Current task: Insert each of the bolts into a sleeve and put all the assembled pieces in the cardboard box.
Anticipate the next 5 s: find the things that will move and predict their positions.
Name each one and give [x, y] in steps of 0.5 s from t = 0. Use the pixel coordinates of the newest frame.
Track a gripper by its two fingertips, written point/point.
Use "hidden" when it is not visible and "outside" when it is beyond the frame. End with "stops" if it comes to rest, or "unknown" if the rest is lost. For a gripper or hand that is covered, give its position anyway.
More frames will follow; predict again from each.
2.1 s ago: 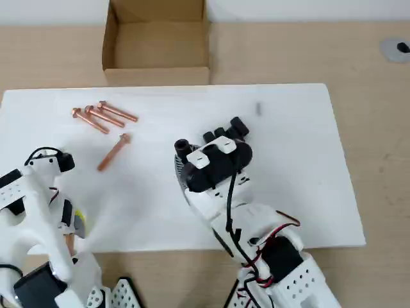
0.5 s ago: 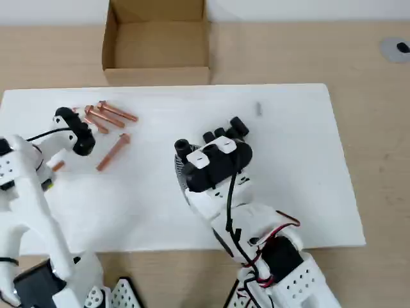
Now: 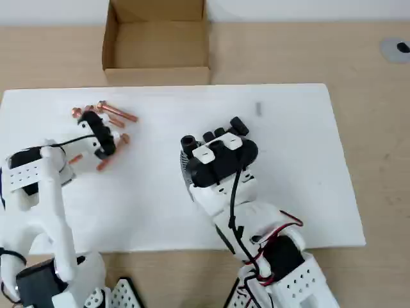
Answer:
copper bolt: [64, 165] [78, 175] [74, 165] [71, 155] [70, 151] [70, 151] [70, 151] [70, 150] [70, 148] [67, 148] [59, 138]
left gripper: [53, 164]/[59, 175] [67, 175]/[73, 185] [61, 159]/[67, 170] [49, 151]/[47, 172] [49, 146]/[45, 171] [53, 144]/[50, 169] [57, 142]/[54, 164] [59, 141]/[56, 159] [58, 141]/[55, 153] [56, 140]/[55, 147] [46, 126]/[53, 124]

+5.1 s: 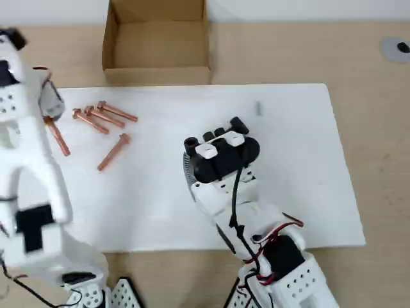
copper bolt: [57, 135] [51, 126] [56, 116] [93, 126] [102, 158] [126, 162] [122, 150] [121, 150] [124, 155] [127, 159] [133, 163]
black sleeve: [192, 148] [170, 160] [149, 176] [142, 184] stops
left gripper: [44, 123]/[53, 119] [40, 117]/[56, 114] [41, 103]/[56, 97] [76, 112]/[94, 108] [81, 148]/[101, 143] [108, 149]/[126, 148] [106, 135]/[124, 135] [105, 137]/[123, 134] [106, 141]/[125, 139] [110, 146]/[129, 144] [117, 150]/[135, 149]
right gripper: [185, 153]/[199, 147] [163, 165]/[177, 156] [142, 182]/[155, 169] [135, 188]/[149, 176] stops

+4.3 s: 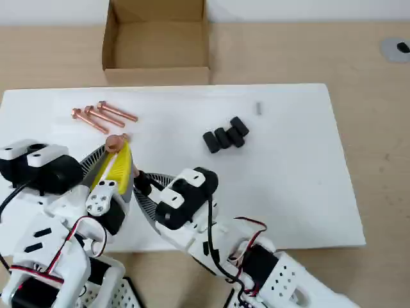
copper bolt: [125, 157] [130, 162] [136, 166] [140, 172] [155, 163] [176, 142] hidden hidden hidden hidden hidden
black sleeve: [142, 183] [143, 182] [144, 182] [145, 183] [158, 170] [177, 147] hidden hidden hidden hidden hidden
left gripper: [108, 144]/[126, 142] [114, 148]/[132, 147] [120, 153]/[139, 152] [118, 152]/[142, 152] [94, 141]/[127, 138] [71, 134]/[103, 127] [69, 138]/[97, 135] [71, 144]/[99, 141] [74, 152]/[101, 150] [76, 154]/[102, 153] [78, 148]/[104, 152]
right gripper: [135, 187]/[149, 175] [136, 187]/[149, 174] [137, 187]/[150, 174] [137, 188]/[150, 174] [149, 173]/[163, 160] [169, 122]/[183, 114] [170, 59]/[183, 55] [184, 55]/[196, 51] [189, 58]/[202, 54] [189, 54]/[206, 50] [193, 55]/[213, 50]

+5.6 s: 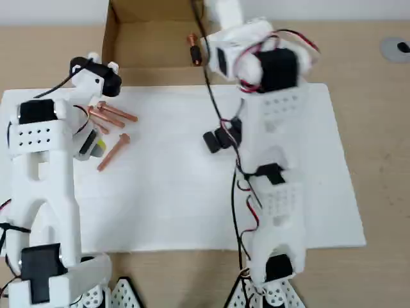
copper bolt: [114, 152] [114, 152] [114, 152] [114, 152] [115, 152] [117, 155] [119, 157] hidden [81, 141] [78, 146] [79, 149]
left gripper: [82, 132]/[102, 147] [93, 137]/[113, 152] [102, 141]/[120, 158] [109, 140]/[125, 158] [116, 138]/[130, 155] [123, 140]/[133, 152] [120, 133]/[127, 141] [96, 121]/[105, 127] [75, 134]/[88, 137] [69, 140]/[85, 141] [70, 142]/[86, 143]
right gripper: [221, 71]/[242, 64] [240, 104]/[261, 97] [253, 128]/[274, 120] [255, 131]/[276, 123] [254, 131]/[275, 124] [255, 134]/[276, 126] [257, 137]/[278, 129] [243, 140]/[264, 132] [221, 141]/[242, 132] [213, 133]/[234, 124] [202, 142]/[224, 132]

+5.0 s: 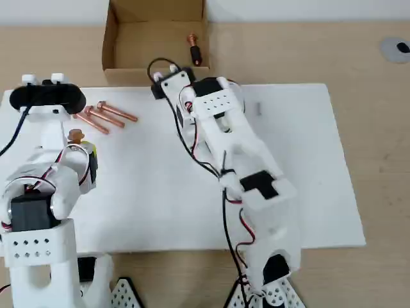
copper bolt: [79, 149] [79, 149] [79, 149] [79, 149] [70, 143] [70, 126] [81, 118] [92, 110] [107, 118] [121, 126] [132, 131]
black sleeve: hidden hidden [206, 146] [201, 125] hidden hidden hidden [178, 137] [168, 140] [158, 144] [153, 145]
black sleeve: hidden [256, 128] hidden hidden hidden hidden hidden [241, 130] stops
left gripper: [70, 142]/[86, 143] [71, 142]/[86, 143] [71, 142]/[86, 143] [71, 142]/[86, 143] [61, 135]/[77, 134] [57, 118]/[75, 113] [68, 109]/[86, 105] [79, 101]/[96, 97] [91, 108]/[110, 104] [103, 115]/[124, 112] [114, 119]/[134, 116]
right gripper: [202, 142]/[224, 132] [201, 147]/[222, 136] [199, 148]/[214, 141] [194, 128]/[208, 122] [177, 111]/[192, 104] [161, 113]/[177, 102] [165, 128]/[181, 118] [170, 142]/[186, 133] [160, 146]/[176, 134] [150, 149]/[165, 136] [144, 152]/[159, 136]

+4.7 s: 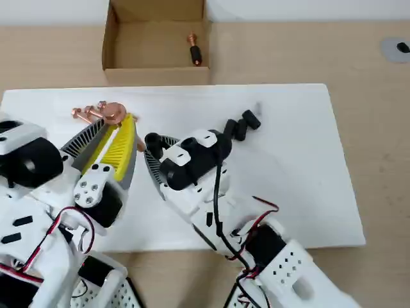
copper bolt: [127, 130] [135, 132] [133, 126] [128, 118] [122, 116] [127, 111] [133, 114] [139, 120] [142, 123] [135, 115] [140, 117]
left gripper: [108, 117]/[129, 115] [118, 119]/[137, 117] [115, 114]/[134, 110] [113, 106]/[129, 103] [104, 101]/[121, 96] [110, 97]/[128, 92] [116, 99]/[134, 95] [123, 104]/[141, 101] [127, 106]/[145, 104] [119, 99]/[137, 96] [126, 101]/[142, 98]

